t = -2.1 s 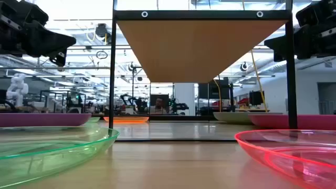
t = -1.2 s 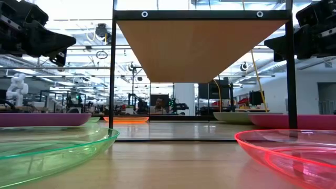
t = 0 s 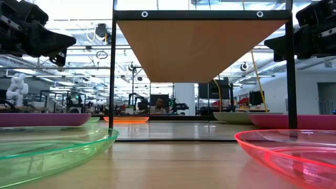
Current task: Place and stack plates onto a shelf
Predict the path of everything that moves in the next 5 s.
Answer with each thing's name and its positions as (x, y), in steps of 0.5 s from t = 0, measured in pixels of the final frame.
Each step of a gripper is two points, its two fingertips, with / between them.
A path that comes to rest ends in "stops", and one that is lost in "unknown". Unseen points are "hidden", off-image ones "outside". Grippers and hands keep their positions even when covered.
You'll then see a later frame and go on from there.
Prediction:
robot's left gripper: (74, 42)/(74, 42) (74, 42)/(74, 42) (74, 41)/(74, 41) (75, 41)/(75, 41) (75, 40)/(75, 40) (75, 40)/(75, 40) (78, 39)/(78, 38) (76, 17)/(76, 16) outside (104, 20)/(104, 19) (96, 19)/(96, 19)
robot's right gripper: (264, 55)/(264, 55) (264, 55)/(264, 55) (264, 55)/(264, 55) (262, 40)/(262, 40) outside outside outside (243, 1)/(243, 1) (254, 47)/(254, 47) (278, 67)/(278, 67) (303, 85)/(303, 85)

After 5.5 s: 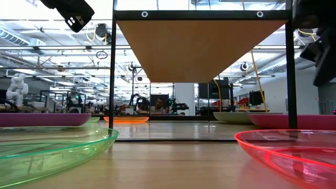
opaque magenta plate: (307, 122) (307, 122) (307, 122) (307, 122) (306, 117) (304, 95) (302, 72) (290, 49) (278, 26) (244, 22) (207, 9)
robot's left gripper: (93, 14)/(93, 14) (96, 10)/(96, 9) (97, 11)/(97, 10) (98, 11)/(98, 11) (100, 12)/(100, 11) (100, 12)/(100, 12) (100, 12)/(100, 12) (106, 7)/(106, 6) outside outside outside
robot's right gripper: (315, 91)/(315, 91) outside/(324, 106) outside/(325, 119) outside/(333, 135) outside outside/(335, 86) (324, 63)/(324, 63) (309, 41)/(308, 41) (282, 24)/(282, 24) (252, 23)/(252, 23) (216, 16)/(216, 16)

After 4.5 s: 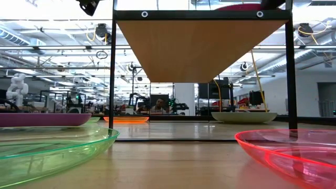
opaque magenta plate: (244, 22) (207, 9) (181, 5) hidden hidden hidden hidden hidden hidden hidden hidden
robot's right gripper: (252, 23)/(252, 23) (216, 16)/(216, 16) (190, 17)/(190, 17) (192, 44)/(192, 44) (197, 61)/(196, 61) (196, 63)/(196, 63) (195, 62)/(194, 61) (194, 61)/(192, 59) (198, 64)/(197, 63) stops

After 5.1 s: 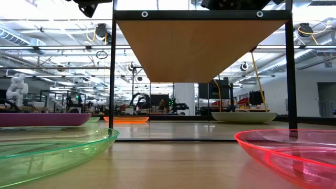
robot's left gripper: outside outside outside (114, 9)/(114, 9) (107, 48)/(107, 48) (100, 79)/(100, 80) (99, 97)/(100, 99) (92, 104)/(97, 108) (90, 111)/(97, 115) (89, 118)/(94, 122) (91, 120)/(91, 120)
robot's right gripper: (196, 63)/(195, 62) (194, 61)/(194, 60) (195, 56)/(190, 52) (210, 4)/(204, 7) (235, 5)/(227, 7) outside stops

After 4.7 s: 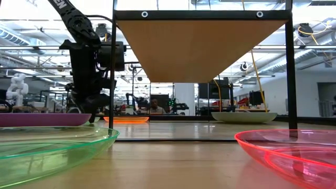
translucent light green plate: (74, 120) (76, 120) (76, 109) (92, 84) (114, 49) (144, 12) (163, 1) (177, 1) (181, 4) (182, 7) hidden
robot's left gripper: (89, 119)/(92, 121) (90, 119)/(91, 120) (88, 103)/(88, 103) (96, 75)/(96, 75) (108, 41)/(108, 41) outside outside (145, 3)/(145, 3) (145, 7)/(145, 7) (147, 16)/(145, 17) (154, 15)/(152, 17)
robot's right gripper: outside outside outside (239, 0)/(231, 2) (239, 1)/(231, 3) (240, 2)/(231, 3) (241, 6)/(233, 7) stops

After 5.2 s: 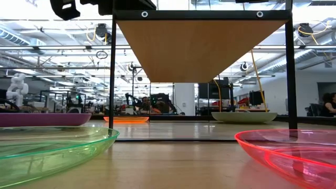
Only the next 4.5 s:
robot's left gripper: (156, 12)/(153, 14) outside (144, 39)/(144, 39) (146, 46)/(145, 46) (146, 47)/(145, 47) (138, 28)/(137, 27) (125, 5)/(124, 4) (121, 1)/outside (122, 1)/outside outside
robot's right gripper: (241, 6)/(233, 7) (241, 5)/(233, 7) (241, 5)/(233, 8) (243, 8)/(234, 10) (242, 7)/(234, 10) outside/(234, 4) (275, 14)/(267, 24) outside outside outside

